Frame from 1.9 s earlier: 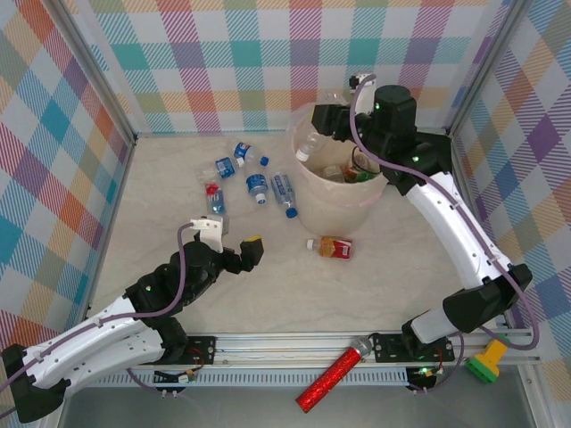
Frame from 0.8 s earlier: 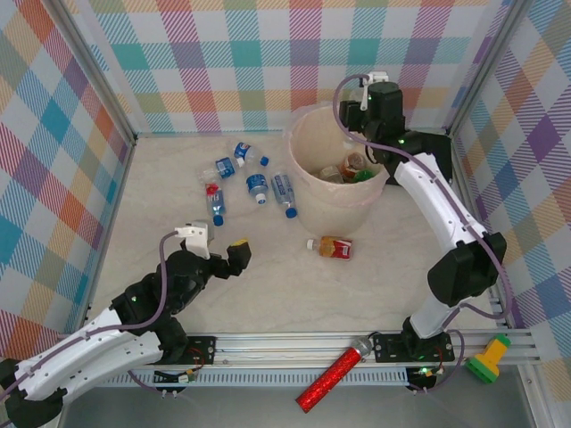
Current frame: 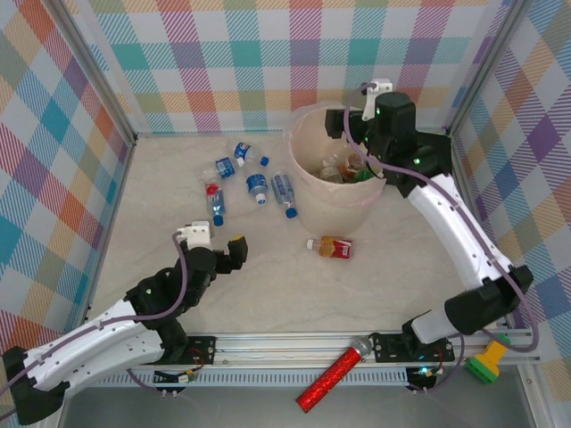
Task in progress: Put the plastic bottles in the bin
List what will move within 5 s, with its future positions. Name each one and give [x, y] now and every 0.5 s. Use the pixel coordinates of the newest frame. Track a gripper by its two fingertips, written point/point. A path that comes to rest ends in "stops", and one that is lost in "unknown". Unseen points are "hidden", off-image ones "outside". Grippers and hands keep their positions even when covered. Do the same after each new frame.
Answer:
bottle with red flower label: [213, 196] [213, 196] [213, 196] [215, 196] [214, 191] [228, 181] [255, 183] [270, 190] [270, 192] [269, 193] [275, 185]
robot's left gripper: [205, 237]/[239, 236] [198, 235]/[226, 226] [205, 228]/[226, 220] [208, 225]/[222, 220] [214, 220]/[221, 217] [222, 217]/[230, 215] [246, 216]/[254, 218] [257, 222]/[264, 225] [259, 224]/[266, 228] [256, 225]/[264, 229] [243, 216]/[271, 229]
robot's right gripper: [333, 113]/[370, 111] [316, 163]/[349, 156] [312, 179]/[342, 170] [314, 183]/[343, 174] [313, 184]/[341, 175] [304, 183]/[332, 176] [294, 180]/[320, 173] [282, 187]/[306, 180] [269, 185]/[292, 179] [262, 183]/[275, 180] [267, 170]/[281, 167]

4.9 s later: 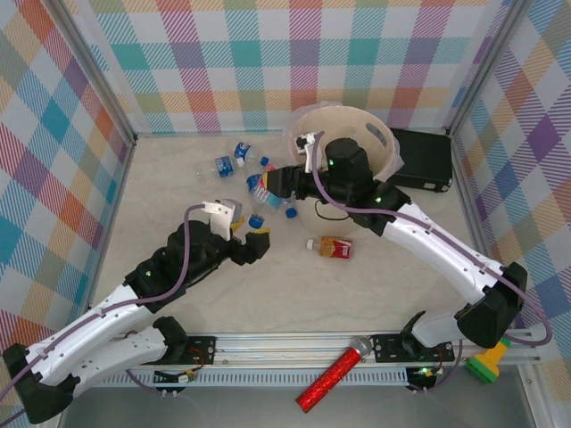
bottle with red flower label: [269, 192] [301, 156] [333, 121] [326, 147] [315, 164] stops
large blue-label bottle with white cap: [255, 179] [255, 179] [255, 179] [255, 179] [255, 179] [255, 179] [255, 179] [255, 179] [253, 175] [251, 163] [261, 153]
robot's left gripper: [245, 219]/[269, 230] [243, 194]/[276, 206] [238, 183]/[273, 191] [226, 182]/[261, 188] [227, 187]/[261, 189] [224, 198]/[250, 191] [246, 198]/[261, 192] [249, 200]/[263, 194] [253, 200]/[262, 196] [250, 193]/[257, 190] [259, 178]/[267, 177]
robot's right gripper: [265, 177]/[278, 174] [303, 124]/[320, 122] [330, 99]/[350, 97] [322, 110]/[350, 105] [320, 116]/[356, 111] [324, 139]/[358, 135] [328, 143]/[361, 140] [328, 145]/[361, 142] [329, 145]/[361, 143] [325, 148]/[355, 146] [310, 140]/[337, 138]

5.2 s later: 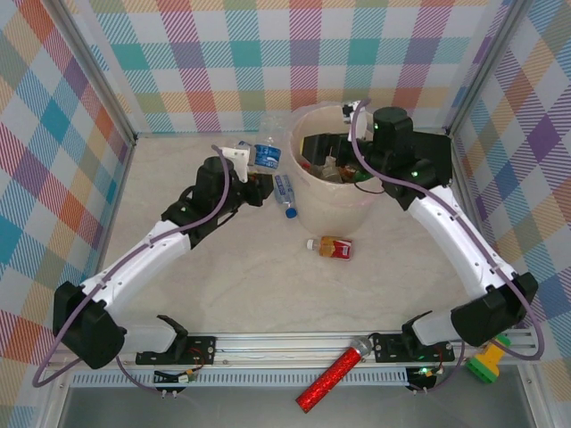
large blue-label bottle with white cap: [269, 150] [285, 158] [285, 158] [286, 155] [333, 128] [361, 132] [354, 147] [347, 162] [344, 167] stops
robot's left gripper: [263, 176]/[271, 177] [276, 183]/[283, 186] [276, 183]/[285, 188] [269, 180]/[289, 190] [257, 174]/[287, 186] [255, 174]/[286, 184] [253, 173]/[284, 183] [245, 174]/[277, 178] [211, 173]/[239, 163] [209, 159]/[235, 150] [216, 171]/[240, 166]
robot's right gripper: [301, 143]/[326, 141] [277, 141]/[297, 140] [278, 145]/[291, 145] [281, 142]/[294, 141] [326, 117]/[345, 116] [357, 123]/[381, 120] [356, 127]/[390, 124] [347, 128]/[384, 125] [332, 150]/[363, 146] [331, 157]/[360, 150] [333, 159]/[362, 152]

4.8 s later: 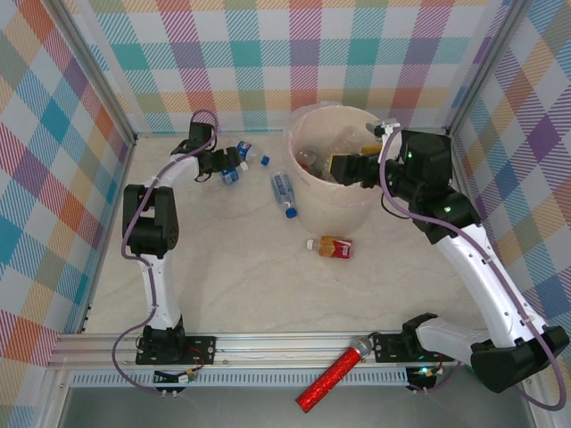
small blue-label bottle with white cap: [224, 176] [228, 175] [237, 170] [238, 149] [251, 128] [293, 118] [314, 118] [321, 131] [325, 147] [326, 161] [325, 161]
robot's left gripper: [209, 167]/[234, 160] [223, 182]/[246, 181] [228, 182]/[243, 183] [224, 177]/[239, 175] [243, 144]/[259, 143] [292, 134]/[308, 138] [306, 137]/[322, 141] [305, 135]/[323, 139] [298, 133]/[331, 141] [281, 127]/[317, 134] [224, 155]/[253, 144]
robot's right gripper: [332, 157]/[361, 150] [333, 159]/[362, 153] [333, 159]/[362, 153] [338, 162]/[367, 156] [344, 161]/[374, 156] [346, 159]/[377, 155] [349, 158]/[379, 154] [348, 158]/[379, 154] [348, 158]/[379, 154] [347, 159]/[378, 155] [339, 160]/[368, 156]

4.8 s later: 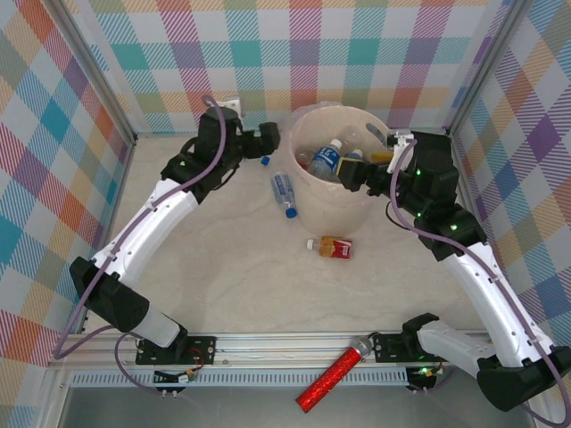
pale-label bottle with blue cap: [283, 191] [283, 191] [283, 191] [283, 191] [281, 190] [279, 189] [265, 166] [270, 142] [291, 120] [330, 132] [345, 140]
robot's left gripper: [237, 134]/[271, 129] [243, 182]/[266, 168] [264, 191]/[283, 175] [273, 197]/[291, 183] [275, 197]/[291, 186] [274, 194]/[287, 185] [258, 172]/[272, 163] [251, 132]/[267, 126] [285, 116]/[301, 111] [328, 128]/[340, 120] [344, 134]/[355, 124]
robot's right gripper: [342, 160]/[371, 156] [338, 157]/[367, 153] [333, 157]/[361, 151] [317, 165]/[342, 158] [315, 168]/[340, 160] [315, 167]/[341, 160] [322, 165]/[350, 158] [328, 160]/[357, 154] [334, 158]/[364, 152] [338, 159]/[368, 153] [340, 160]/[370, 154]

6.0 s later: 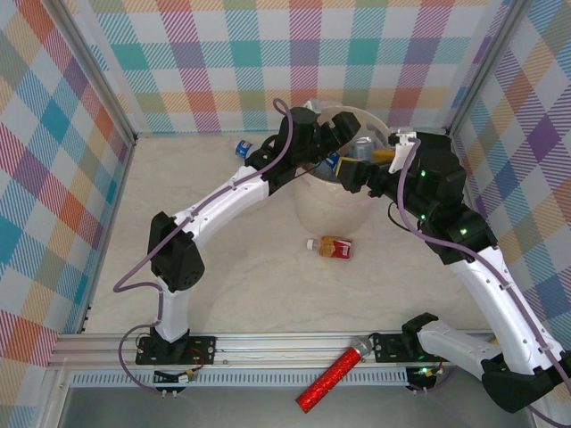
pale-label bottle with blue cap: [361, 154] [370, 151] [372, 149] [371, 145] stops
Pepsi bottle with blue cap: [246, 151] [246, 151] [246, 151] [246, 151] [246, 151] [246, 151] [246, 151] [246, 154] [247, 148] [250, 134] [253, 119]
robot's left gripper: [337, 138]/[356, 123] [331, 131]/[352, 118] [287, 124]/[318, 113] [222, 147]/[246, 127] [228, 158]/[250, 141] [230, 149]/[249, 133] [228, 158]/[244, 143] [233, 163]/[247, 148] [235, 166]/[245, 154] [231, 153]/[241, 140] [242, 118]/[254, 105]
robot's right gripper: [341, 160]/[372, 154] [340, 160]/[371, 154] [331, 165]/[359, 157] [317, 169]/[344, 159] [311, 170]/[339, 158] [312, 168]/[341, 156] [313, 167]/[343, 155] [315, 167]/[345, 155] [316, 166]/[346, 154] [318, 169]/[348, 157] [321, 168]/[352, 157]

